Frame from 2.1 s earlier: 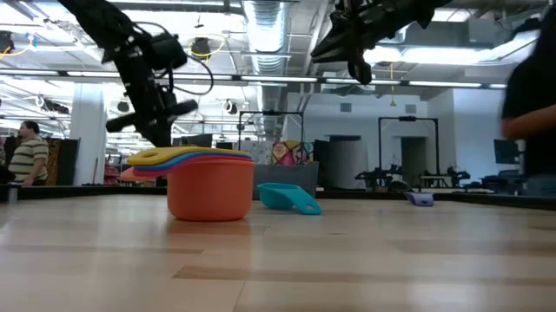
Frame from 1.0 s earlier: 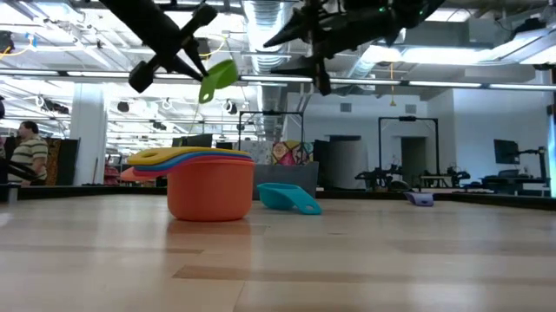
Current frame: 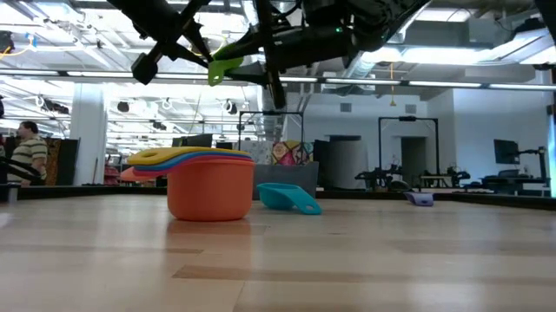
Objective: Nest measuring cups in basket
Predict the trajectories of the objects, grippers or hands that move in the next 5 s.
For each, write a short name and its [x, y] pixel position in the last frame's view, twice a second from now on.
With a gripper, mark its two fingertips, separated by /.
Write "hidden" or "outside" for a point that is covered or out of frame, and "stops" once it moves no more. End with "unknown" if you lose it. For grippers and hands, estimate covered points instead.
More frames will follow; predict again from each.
green measuring cup: [225, 62] [223, 61] [222, 59] [218, 58] [213, 58] [208, 68] [212, 80] [223, 87] [216, 113] [200, 135] [200, 130]
robot's left gripper: [218, 65]/[218, 65] [218, 65]/[218, 65] [215, 61]/[221, 53] [229, 5]/outside [235, 3]/outside [235, 2]/outside [236, 8]/outside [237, 9]/outside [237, 12]/outside [239, 18]/[244, 5] [239, 18]/[244, 5]
robot's right gripper: [215, 56]/[220, 73] [216, 64]/[217, 67] [210, 50]/[210, 51] [211, 16]/[211, 16] [211, 3]/[211, 4] [188, 47]/[188, 47] [197, 72]/[197, 72] [204, 63]/[204, 64] [195, 87]/[196, 88] [181, 112]/[181, 115] [180, 102]/[181, 122]

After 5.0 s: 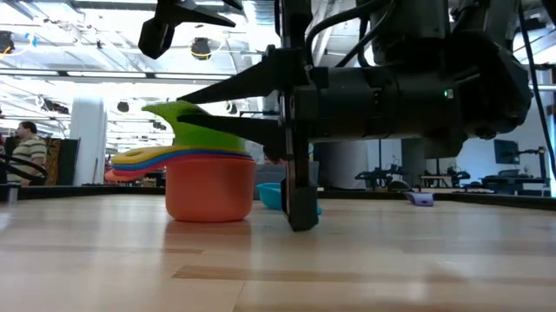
green measuring cup: [200, 130] [199, 141] [193, 141] [192, 160] [192, 160] [192, 160] [188, 160] stops
robot's left gripper: [239, 18]/[244, 5] [238, 20]/[243, 7] [238, 18]/[243, 4] [234, 26]/[239, 13] [161, 75]/[164, 65] [124, 149]/[125, 146] [123, 146]/[124, 143] [125, 148]/[127, 145] [126, 169]/[128, 167] [130, 188]/[132, 186] [141, 178]/[143, 175]
robot's right gripper: [180, 102]/[181, 122] [173, 74]/[173, 119] [147, 67]/[148, 112] [138, 32]/[139, 78] [235, 88]/[241, 100] [239, 183]/[239, 183] [203, 156]/[205, 157] [191, 145]/[192, 146] [176, 158]/[177, 158] [178, 164]/[179, 166] [172, 157]/[173, 159]

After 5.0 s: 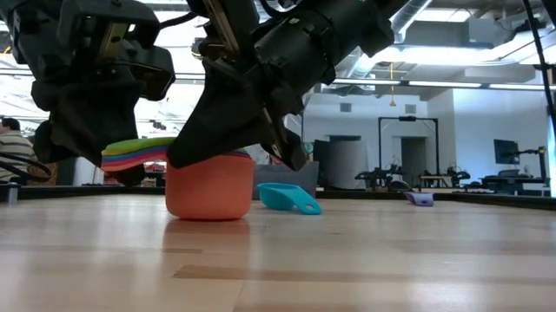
robot's left gripper: [141, 178]/[143, 175] [124, 178]/[126, 175] [129, 174]/[131, 171] [129, 165]/[131, 162] [147, 105]/[149, 102] [220, 90]/[229, 78] [248, 116]/[259, 107] [263, 137]/[273, 129] [270, 179]/[281, 173] [260, 179]/[272, 175] [259, 196]/[270, 193]
robot's right gripper: [172, 157]/[173, 159] [176, 161]/[177, 162] [171, 156]/[172, 157] [188, 122]/[190, 126] [289, 56]/[295, 68] [369, 65]/[374, 83] [372, 75]/[374, 89] [375, 89]/[379, 98] [390, 97]/[398, 112] [393, 98]/[399, 112] [395, 97]/[400, 111]

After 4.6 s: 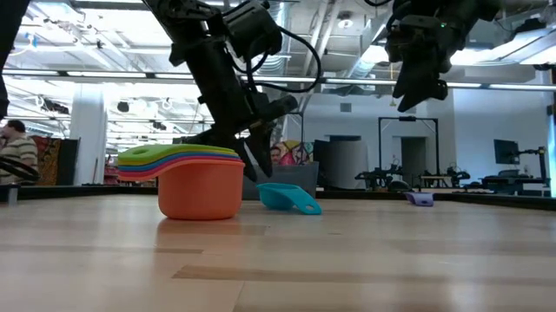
teal measuring cup: [287, 198] [285, 195] [286, 181] [293, 149] [249, 103] [217, 98] [197, 113] [189, 134] [184, 150] [183, 156] [183, 156]
robot's left gripper: [260, 179]/[272, 175] [260, 195]/[272, 191] [267, 191]/[268, 191] [290, 163]/[291, 163] [275, 103]/[275, 103] [232, 101]/[232, 101] [214, 103]/[214, 103] [205, 139]/[205, 139] [211, 140]/[212, 138] [210, 140]/[213, 137] [257, 95]/[263, 90]
robot's right gripper: [393, 98]/[399, 112] [398, 98]/[403, 113] [404, 101]/[408, 114] [407, 95]/[410, 106] [408, 93]/[410, 103] [406, 91]/[407, 101] [402, 84]/[403, 94] [396, 79]/[398, 90] [396, 79]/[398, 89] [396, 79]/[398, 90] [414, 86]/[419, 95]

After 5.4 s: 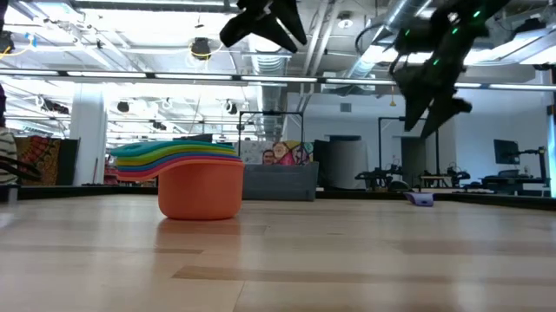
small purple measuring cup: [420, 199] [420, 199] [420, 199] [420, 199] [421, 195] [422, 190] [423, 185] [404, 138] [386, 84] [367, 62] [358, 55]
robot's left gripper: [300, 50]/[307, 44] [271, 85]/[275, 82] [265, 94]/[268, 91] [263, 95]/[266, 93] [269, 91]/[272, 88] [269, 91]/[272, 88] [272, 89]/[275, 86] [290, 69]/[295, 65] [331, 13]/[338, 5] [353, 34]/[369, 16] [345, 45]/[362, 30]
robot's right gripper: [404, 132]/[422, 139] [401, 165]/[423, 169] [410, 189]/[430, 193] [424, 186]/[442, 187] [424, 202]/[441, 203] [430, 202]/[433, 202] [422, 184]/[424, 185] [402, 143]/[403, 143] [384, 89]/[385, 90] [365, 70]/[366, 71] [349, 61]/[350, 62]

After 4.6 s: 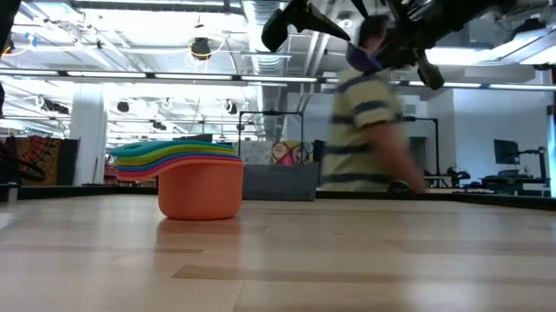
small purple measuring cup: [363, 59] [357, 54] [352, 51] [341, 50] [289, 32] [214, 21] [160, 57] [144, 96] [154, 94] [162, 83] [169, 96]
robot's left gripper: [353, 33]/[369, 16] [343, 49]/[359, 35] [353, 48]/[354, 47] [352, 50]/[352, 50] [304, 26]/[304, 26] outside [147, 36]/[147, 36] [124, 80]/[124, 80] [147, 74]/[147, 74] [157, 34]/[158, 34] [163, 59]/[163, 59]
robot's right gripper: [361, 70]/[362, 71] [348, 56]/[348, 57] [347, 52]/[348, 53] [344, 46]/[348, 52] [341, 37]/[347, 50] [299, 19]/[304, 35] [269, 12]/[274, 29] [221, 0]/[228, 20] [208, 8]/[217, 29] outside/[216, 21] outside/[218, 6]

